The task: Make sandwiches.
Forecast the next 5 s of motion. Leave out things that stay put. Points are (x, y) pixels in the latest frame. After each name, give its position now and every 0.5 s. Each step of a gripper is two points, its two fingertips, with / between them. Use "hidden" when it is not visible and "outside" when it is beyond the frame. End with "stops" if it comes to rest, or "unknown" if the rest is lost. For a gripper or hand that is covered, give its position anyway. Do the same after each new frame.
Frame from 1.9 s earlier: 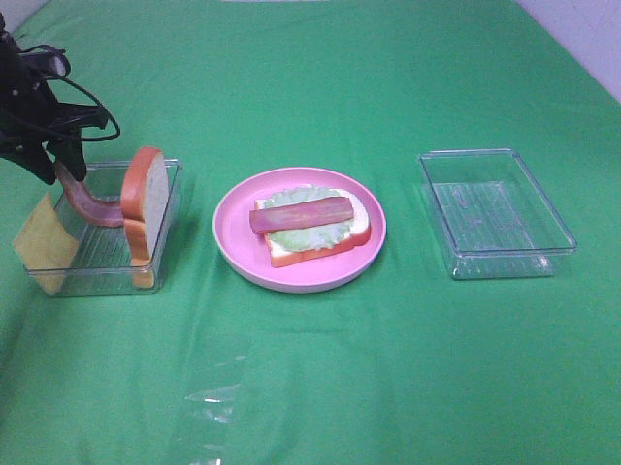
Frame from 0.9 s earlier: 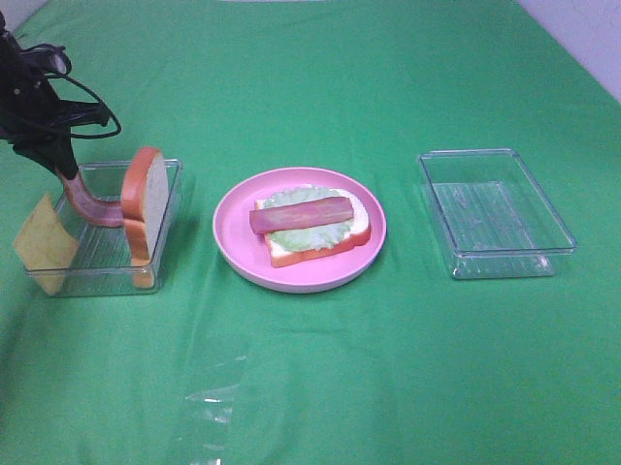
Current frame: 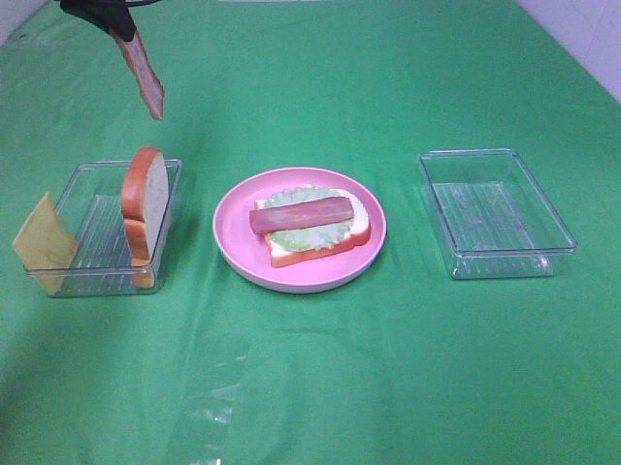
bacon strip: (140, 70) (244, 66) (326, 134) (325, 199) (309, 211) (292, 211) (289, 218) stops
black robot gripper: (126, 41)/(133, 37) (234, 38)/(240, 34) (318, 100)/(326, 96) (326, 168)/(334, 164) (297, 179)/(305, 176) (261, 176)/(331, 183) (244, 148)/(325, 157) (177, 50)/(269, 66) (21, 42)/(109, 55) (0, 95)/(24, 101) (0, 147)/(20, 148)

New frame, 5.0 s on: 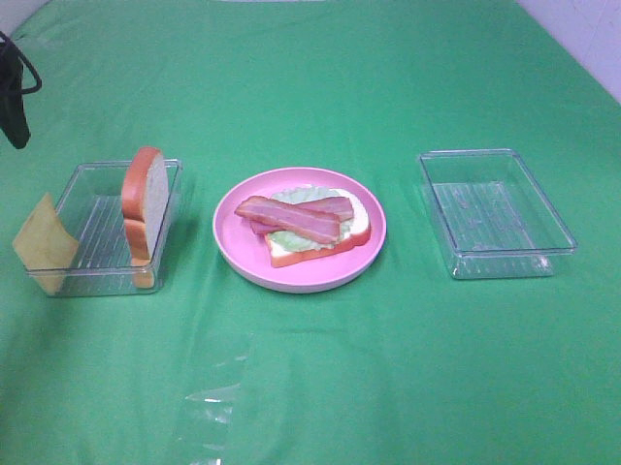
yellow cheese slice: (46, 243) (46, 243) (46, 243) (46, 243) (45, 243) (44, 243) (42, 238) (38, 189) (41, 80) (129, 74) (278, 111)
black robot gripper: (0, 147)/(20, 148) (0, 201)/(46, 190) (0, 240)/(67, 223) (0, 253)/(76, 234) (13, 249)/(66, 233) (26, 244)/(55, 232) (37, 235)/(45, 225) (28, 187)/(37, 178) (29, 76)/(37, 67) (120, 70)/(128, 60) (271, 110)/(278, 99)

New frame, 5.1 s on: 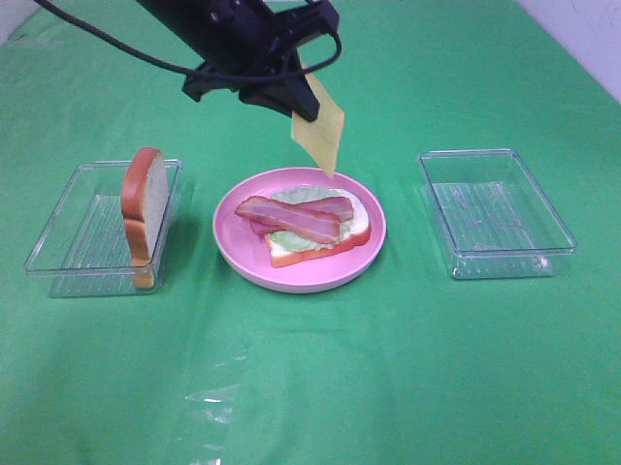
yellow cheese slice: (317, 121) (331, 192) (317, 205) (309, 212) (302, 218) stops
black robot gripper: (310, 121)/(318, 109) (328, 190)/(334, 178) (307, 202)/(314, 192) (280, 197)/(326, 190) (249, 184)/(331, 182) (196, 120)/(284, 128) (142, 85)/(236, 97) (98, 132)/(194, 132) (89, 185)/(189, 175) (99, 202)/(197, 190) (114, 204)/(188, 199)

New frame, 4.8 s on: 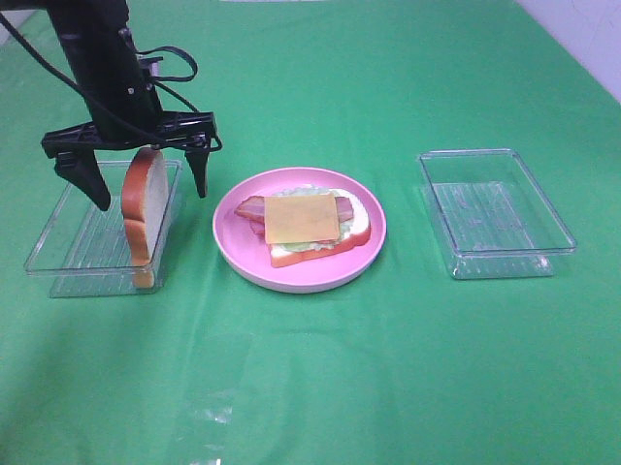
white bread slice: (145, 214) (146, 215) (144, 211) (131, 154) (197, 115) (270, 129) (303, 167) (300, 185) (286, 197) (278, 210) (277, 213)
black robot gripper: (105, 210)/(202, 198) (128, 195)/(168, 201) (126, 188)/(162, 199) (103, 123)/(146, 137) (157, 84)/(207, 92) (225, 101)/(278, 104) (262, 144)/(308, 144) (254, 173)/(310, 165) (229, 197)/(302, 179) (193, 140)/(271, 133) (129, 86)/(214, 88)

